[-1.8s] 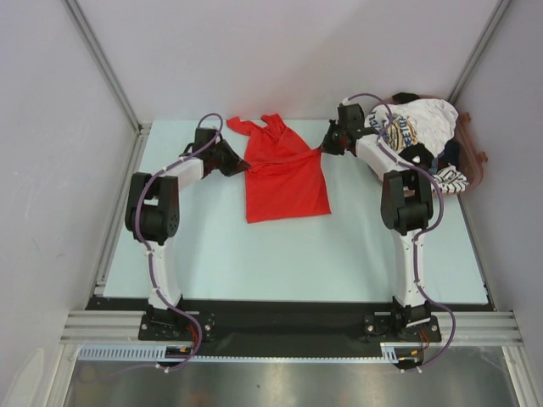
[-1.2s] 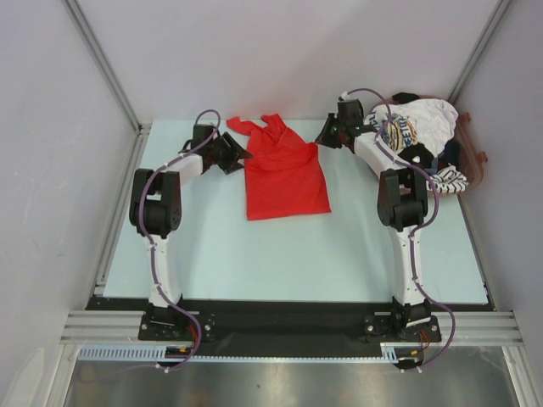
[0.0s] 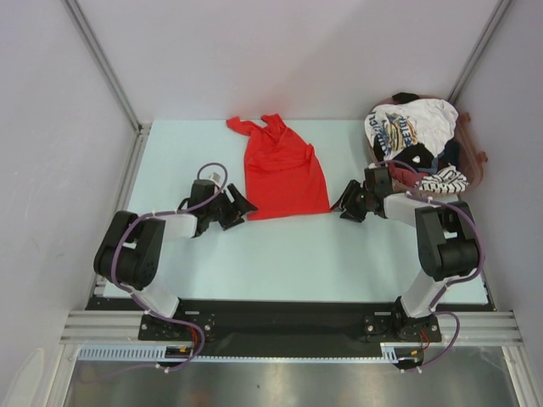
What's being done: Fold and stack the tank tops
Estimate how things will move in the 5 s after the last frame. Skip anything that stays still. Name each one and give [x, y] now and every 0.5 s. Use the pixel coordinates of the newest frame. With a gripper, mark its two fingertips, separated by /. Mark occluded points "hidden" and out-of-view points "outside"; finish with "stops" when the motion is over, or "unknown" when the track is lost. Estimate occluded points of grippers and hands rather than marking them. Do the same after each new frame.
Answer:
red tank top: [283, 173] [283, 173] [283, 173] [283, 173] [283, 173] [283, 173] [281, 173] [277, 168] [282, 195] [282, 207] [285, 216]
robot's left gripper: [244, 220]/[257, 209] [252, 222]/[263, 211] [251, 222]/[261, 212] [250, 222]/[259, 212] [250, 221]/[256, 214] [251, 219]/[255, 214] [248, 217]/[248, 217] [242, 215]/[242, 215] [239, 241]/[239, 241] [239, 260]/[239, 260] [236, 268]/[236, 268]
robot's right gripper: [332, 209]/[340, 215] [327, 207]/[333, 213] [332, 208]/[332, 208] [328, 206]/[332, 209] [328, 209]/[328, 209] [329, 210]/[329, 210] [329, 205]/[329, 205] [329, 206]/[329, 206] [333, 231]/[333, 231] [330, 256]/[330, 256] [335, 267]/[335, 267]

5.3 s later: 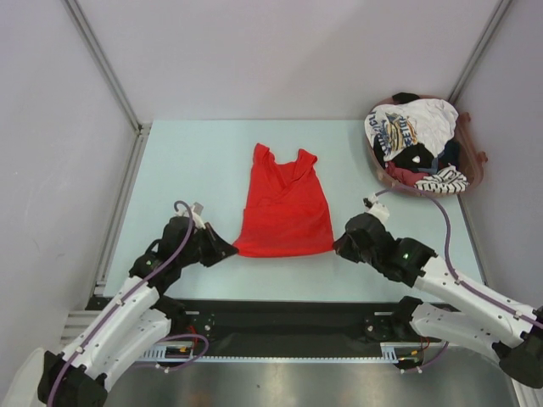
red tank top: [285, 208] [286, 197] [286, 203] [286, 196] [287, 207] [288, 222] [290, 227] [290, 215] [290, 200] [290, 192] [289, 181]
robot's left gripper: [237, 250]/[237, 250] [240, 212]/[240, 212] [239, 246]/[239, 246] [246, 186]/[246, 186] [240, 265]/[240, 265] [250, 273]/[250, 273] [249, 284]/[249, 284] [251, 255]/[251, 255] [248, 196]/[248, 196] [248, 167]/[248, 167] [248, 151]/[248, 151]
robot's right gripper: [335, 245]/[335, 245] [344, 205]/[344, 205] [343, 244]/[343, 244] [329, 172]/[329, 172] [343, 255]/[343, 255] [340, 258]/[340, 258] [346, 271]/[346, 271] [348, 237]/[348, 237] [340, 180]/[340, 180] [330, 149]/[330, 149] [326, 139]/[326, 139]

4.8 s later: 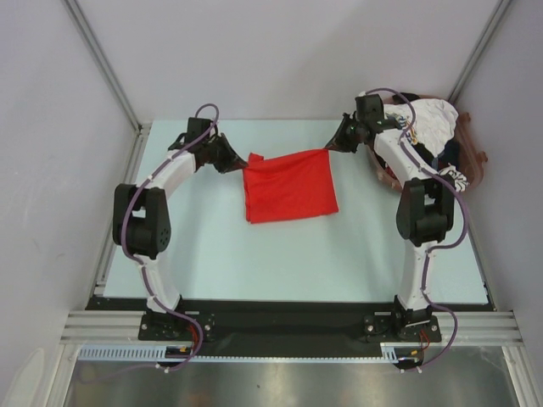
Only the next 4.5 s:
red tank top: [289, 187] [288, 178] [288, 181] [287, 180] [286, 175] [246, 153] [224, 148] [206, 146] stops
robot's left gripper: [246, 165]/[246, 165] [240, 154]/[256, 139] [229, 181]/[248, 168] [242, 191]/[256, 183] [252, 178]/[252, 178] [214, 150]/[214, 150] [152, 150]/[168, 133] [213, 139]/[237, 129] [243, 176]/[269, 176] [218, 212]/[247, 212]
robot's right gripper: [328, 147]/[328, 147] [315, 133]/[326, 141] [324, 163]/[336, 170] [333, 172]/[344, 177] [334, 170]/[345, 175] [331, 172]/[340, 177] [326, 173]/[334, 178] [325, 176]/[334, 181] [326, 181]/[340, 185] [353, 205]/[371, 206]

